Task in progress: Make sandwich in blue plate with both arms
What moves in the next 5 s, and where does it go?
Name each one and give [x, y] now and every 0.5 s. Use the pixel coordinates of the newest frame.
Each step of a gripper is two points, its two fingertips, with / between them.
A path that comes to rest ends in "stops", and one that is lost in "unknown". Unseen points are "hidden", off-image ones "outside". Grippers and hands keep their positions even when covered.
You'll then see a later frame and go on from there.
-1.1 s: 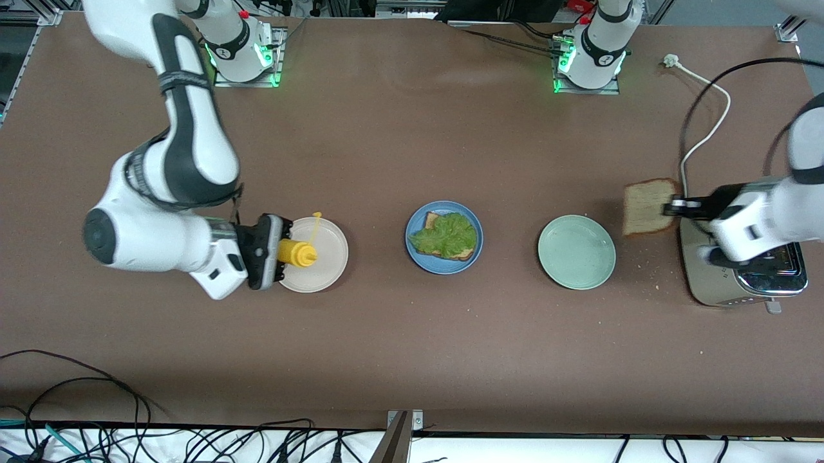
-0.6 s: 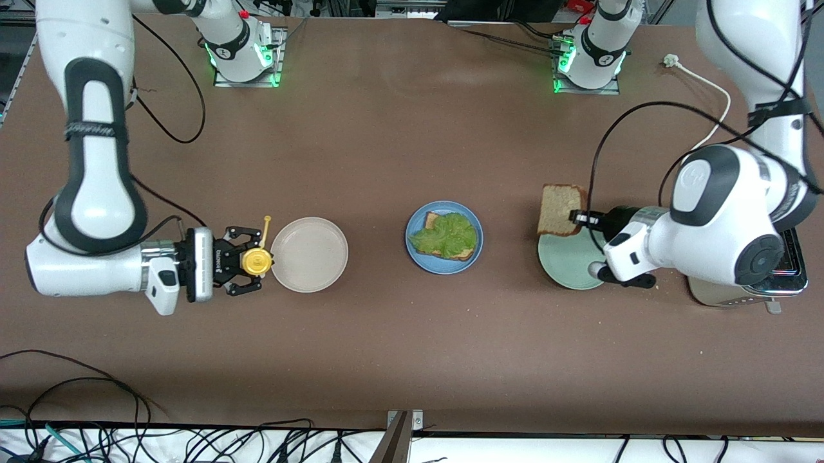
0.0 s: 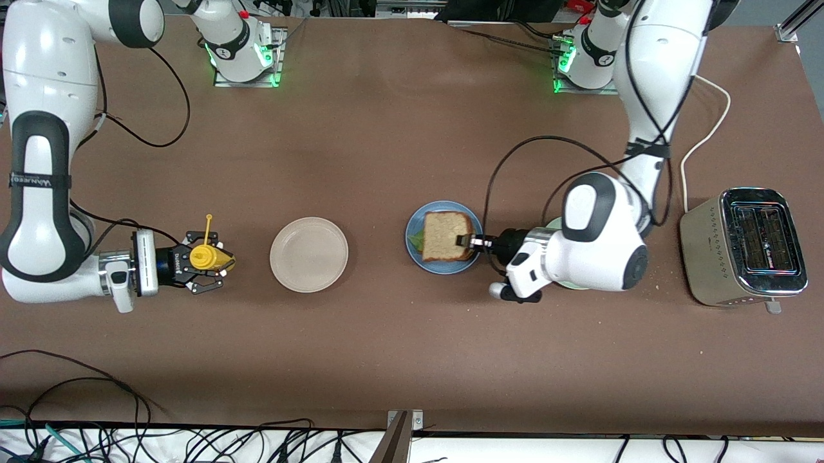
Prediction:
yellow mustard bottle: [210, 257] [229, 259] [240, 262] [241, 263] [243, 263] [243, 265] stops
robot's left gripper: [459, 239]/[461, 239] [443, 238]/[446, 238] [446, 233]/[456, 233] [452, 240]/[473, 240] [473, 251]/[494, 253] [545, 267]/[572, 274] [644, 234]/[689, 248] [697, 182]/[753, 193] [697, 162]/[754, 170] [681, 154]/[736, 163] [677, 153]/[731, 163]
robot's right gripper: [240, 260]/[239, 254] [257, 260]/[256, 255] [265, 264]/[265, 259] [267, 267]/[266, 261] [269, 266]/[269, 260] [268, 278]/[267, 261] [259, 289]/[258, 256] [239, 283]/[238, 250] [206, 277]/[203, 243] [171, 274]/[174, 235] [148, 269]/[168, 234]

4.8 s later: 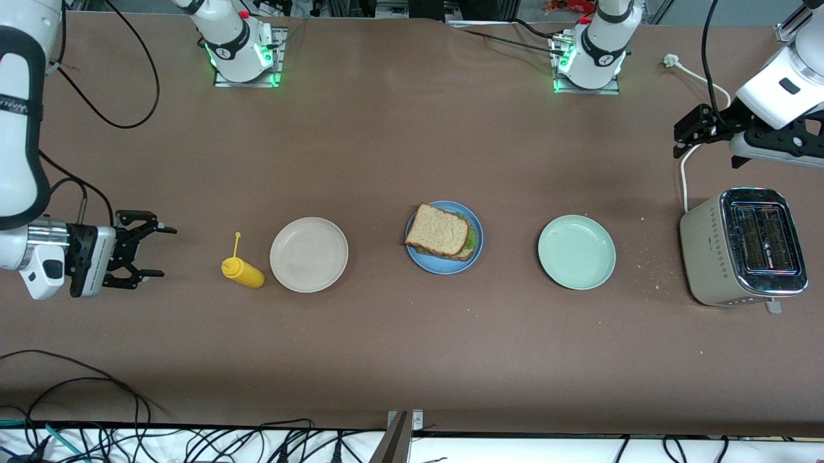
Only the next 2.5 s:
robot's right gripper: [162, 271]/[174, 232] [133, 250]/[161, 224] [124, 222]/[167, 206] [105, 188]/[155, 177] [92, 173]/[142, 163] [83, 175]/[134, 166]

